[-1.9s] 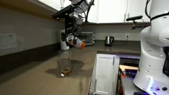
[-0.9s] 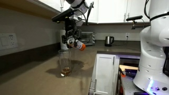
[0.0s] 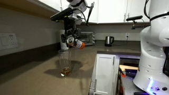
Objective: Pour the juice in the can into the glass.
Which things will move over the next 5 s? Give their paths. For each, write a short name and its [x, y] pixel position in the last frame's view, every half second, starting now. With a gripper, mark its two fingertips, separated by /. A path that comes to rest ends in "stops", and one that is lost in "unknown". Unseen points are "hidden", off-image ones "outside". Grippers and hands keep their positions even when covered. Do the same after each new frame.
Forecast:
white and orange can: [76, 43] [75, 42] [75, 41] [75, 40] [74, 39] [74, 38] [73, 38] [74, 37] [74, 36] [73, 35] [72, 34]
gripper: [75, 47]/[69, 48] [75, 46]/[69, 48] [75, 46]/[69, 47] [75, 45]/[69, 47] [74, 44]/[68, 45] [73, 43]/[68, 44] [73, 43]/[67, 44] [74, 43]/[68, 44] [74, 41]/[68, 42] [73, 40]/[68, 41] [72, 40]/[67, 41]

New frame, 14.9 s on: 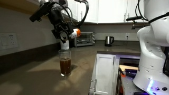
white and orange can: [70, 34] [68, 37] [71, 36] [73, 36] [77, 37] [81, 38] [84, 38] [85, 39] [86, 37] [85, 37] [82, 40]
gripper: [71, 42]/[65, 43] [69, 44]/[63, 46] [69, 44]/[63, 46] [73, 43]/[67, 45] [75, 43]/[68, 43] [79, 43]/[73, 42] [84, 42]/[78, 40] [86, 41]/[80, 38] [89, 36]/[83, 32] [89, 35]/[83, 32] [84, 39]/[79, 36]

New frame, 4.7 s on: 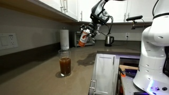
white and orange can: [84, 38] [81, 41] [80, 42] [80, 46] [80, 49] [80, 52] [80, 53] [80, 53] [80, 53] [79, 54] [78, 54]
gripper: [87, 37]/[81, 33] [83, 40]/[78, 37] [82, 40]/[77, 38] [81, 44]/[75, 43] [81, 45]/[76, 44] [81, 48]/[76, 47] [81, 49]/[75, 49] [80, 49]/[75, 49] [80, 49]/[75, 49] [79, 50]/[74, 50] [79, 51]/[73, 50]

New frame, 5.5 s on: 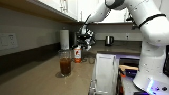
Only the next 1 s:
gripper: [82, 50]/[73, 49] [84, 47]/[74, 47] [86, 46]/[76, 46]

